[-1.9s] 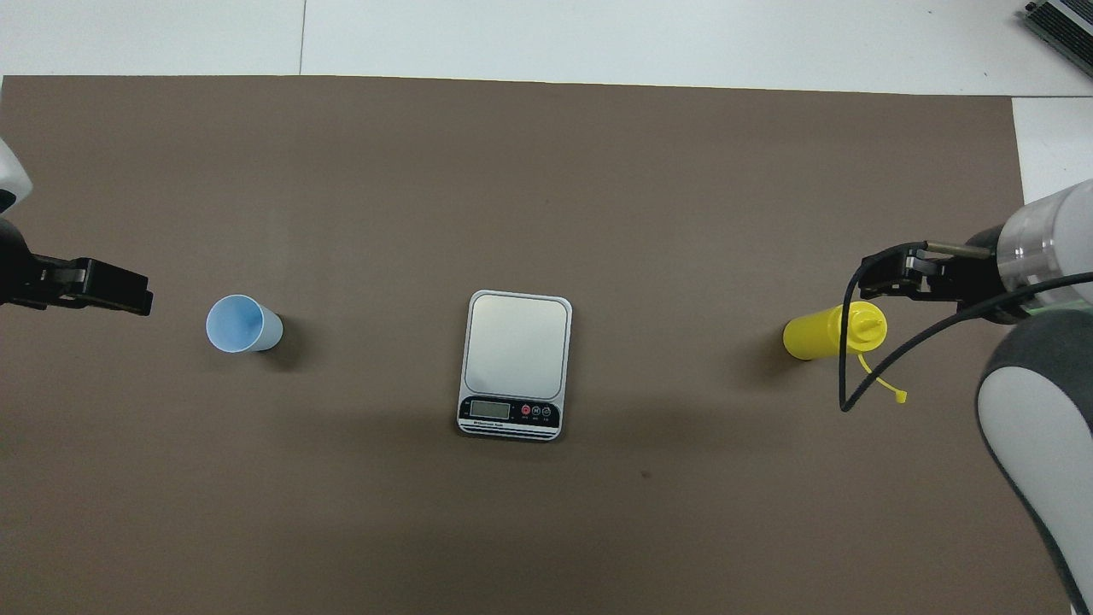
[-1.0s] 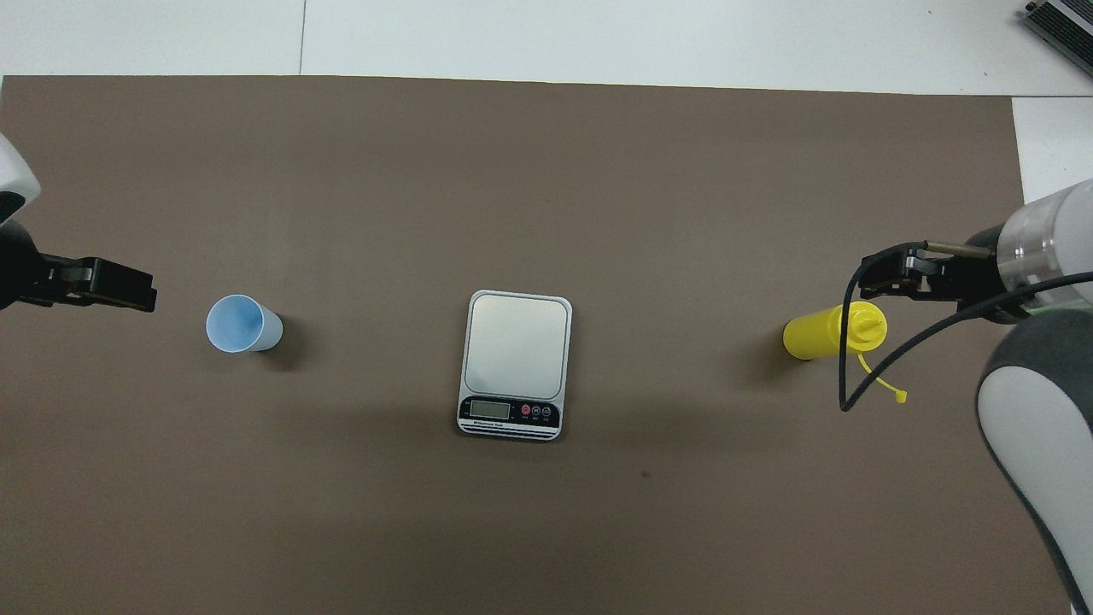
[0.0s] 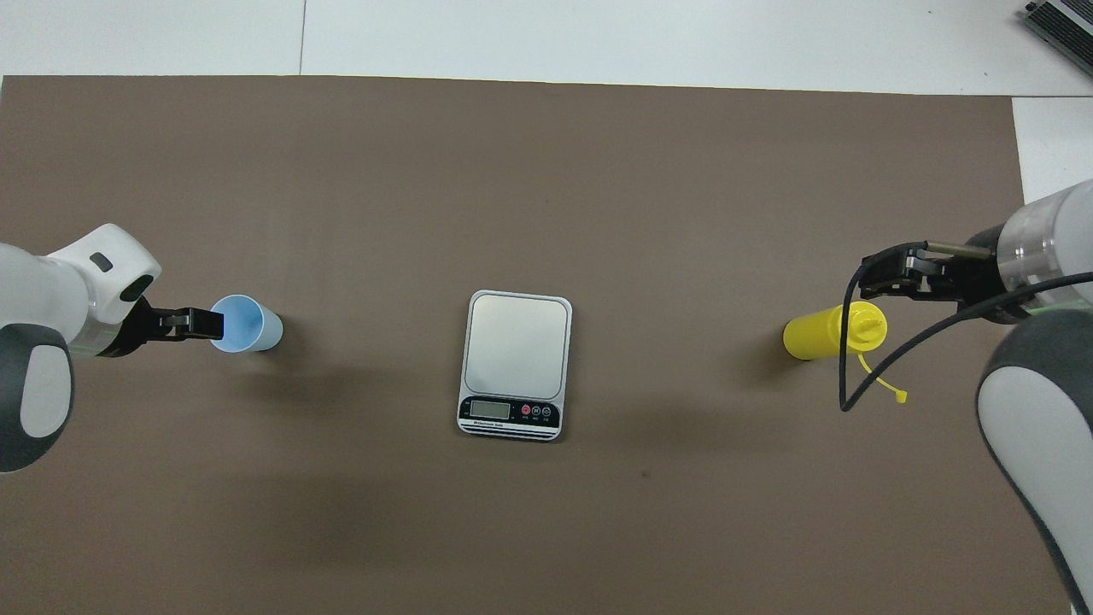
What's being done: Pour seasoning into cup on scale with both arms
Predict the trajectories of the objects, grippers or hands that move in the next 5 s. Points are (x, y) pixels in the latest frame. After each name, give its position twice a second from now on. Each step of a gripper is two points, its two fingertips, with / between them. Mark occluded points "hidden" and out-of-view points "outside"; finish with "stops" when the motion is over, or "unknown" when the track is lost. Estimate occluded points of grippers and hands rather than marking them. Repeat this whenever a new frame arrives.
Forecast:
blue cup: (244, 325) (244, 325) (244, 325) (244, 329) (232, 284) (345, 285) (502, 328) (531, 343) stops
robot's left gripper: (212, 328)/(141, 333) (231, 339)/(165, 346) (243, 335)/(184, 342) (224, 334)/(221, 334) (208, 287)/(205, 287) (340, 292)/(337, 293) (473, 328)/(470, 328) (503, 343)/(501, 343) (502, 341)/(500, 341) (514, 317)/(461, 324) (405, 270)/(331, 275)
robot's right gripper: (959, 307)/(869, 289) (959, 307)/(869, 289) (959, 307)/(869, 289) (959, 307)/(869, 289) (959, 307)/(869, 289) (959, 307)/(869, 289) (959, 307)/(869, 289) (959, 307)/(869, 289) (964, 310)/(874, 291) (985, 318)/(899, 292) (1007, 318)/(944, 262)

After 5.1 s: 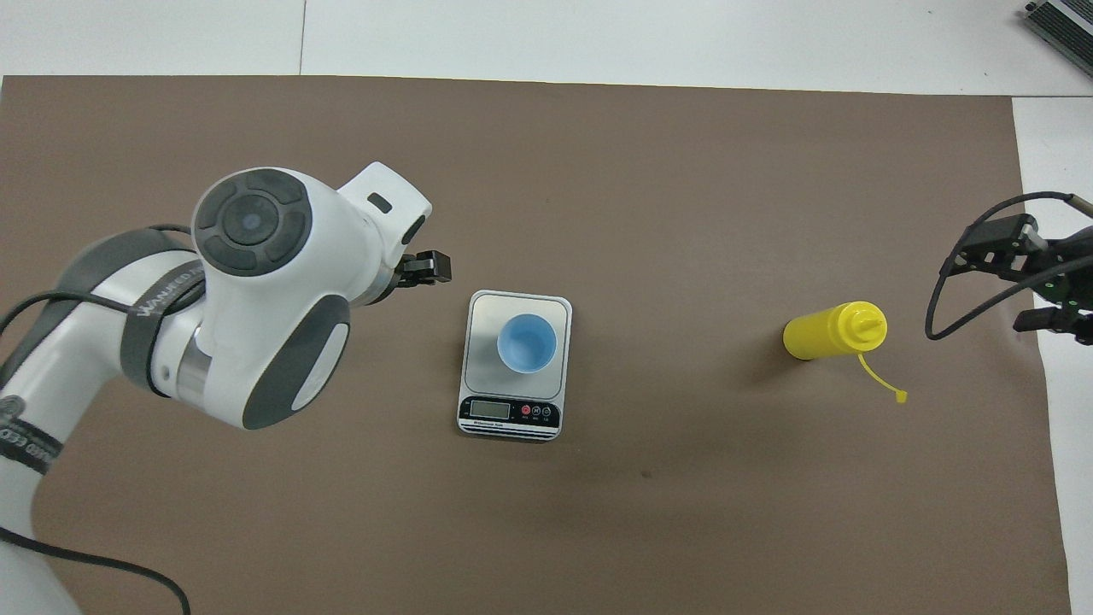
yellow squeeze bottle: (835, 331) (835, 331) (835, 331) (835, 331) (834, 334) (831, 338) (828, 336) (797, 312) (770, 287) (729, 273) (622, 257)
robot's left gripper: (389, 268)/(314, 271) (255, 278)/(171, 267) (155, 279)/(62, 270) (138, 286)/(44, 275) (132, 293)/(37, 284) stops
robot's right gripper: (1001, 318)/(944, 259) (954, 327)/(918, 264) (918, 333)/(887, 274) (878, 355)/(852, 298) (857, 371)/(833, 313) (847, 370)/(825, 318) (830, 364)/(810, 314) (795, 336)/(784, 301) (765, 311)/(756, 274) (709, 286)/(704, 246) (647, 270)/(637, 229)

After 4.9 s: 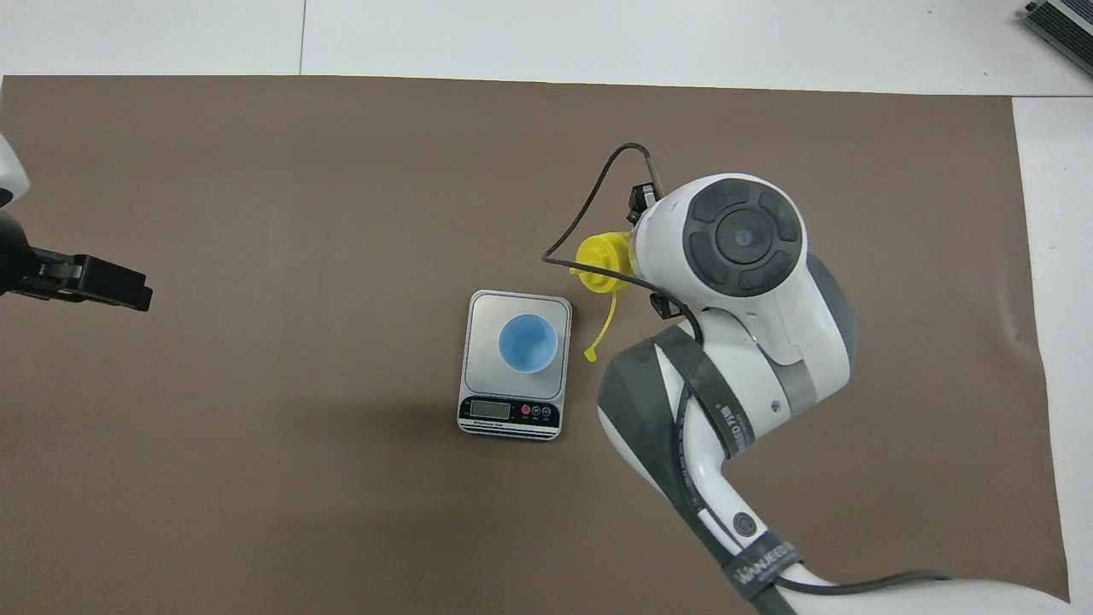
yellow squeeze bottle: (625, 260) (607, 242) (614, 236) (617, 234) (601, 251) (594, 256) (600, 242) (622, 236) (654, 244) (674, 268) (719, 289)
robot's right gripper: (652, 274)/(643, 233) (613, 259)/(595, 221) (625, 253)/(601, 220) (627, 252)/(600, 222) (617, 253)/(586, 229) (607, 259)/(576, 235) (612, 249)/(581, 225) (635, 245)/(611, 214) (662, 261)/(652, 225) (688, 279)/(682, 243) (730, 306)/(721, 271)

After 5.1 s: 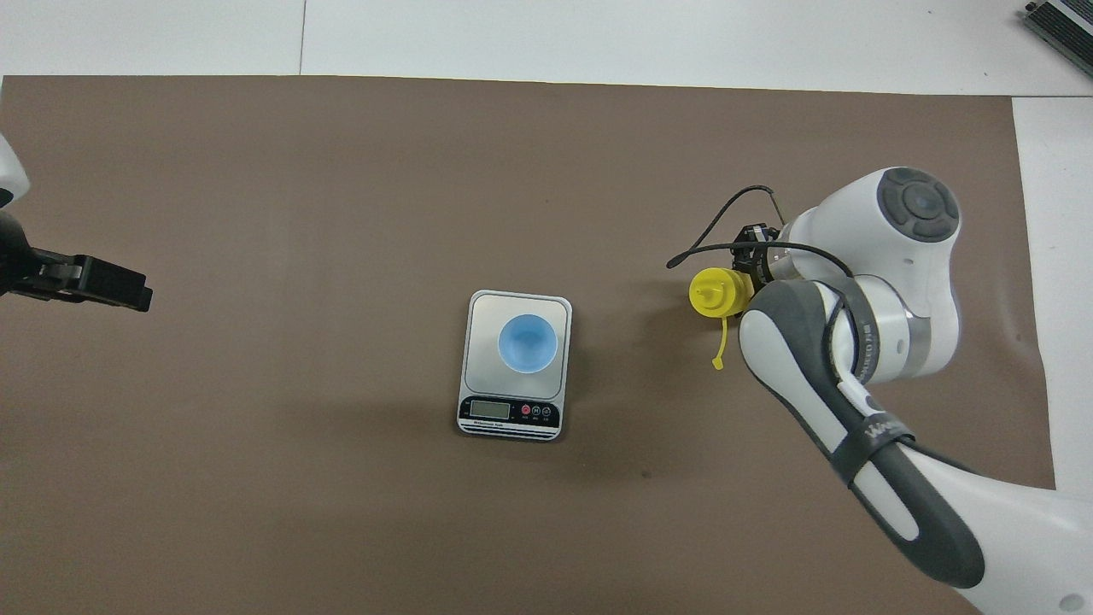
yellow squeeze bottle: (726, 292) (777, 315) (823, 332) (847, 345) (858, 345) stops
robot's right gripper: (739, 311)/(730, 276) (777, 333)/(764, 299) (831, 351)/(816, 317) (846, 367)/(830, 333) (867, 371)/(839, 312) (929, 357)/(893, 296) (928, 346)/(866, 307) (904, 324)/(823, 305) (943, 291)/(854, 275) (959, 290)/(867, 281) (955, 294)/(864, 288)

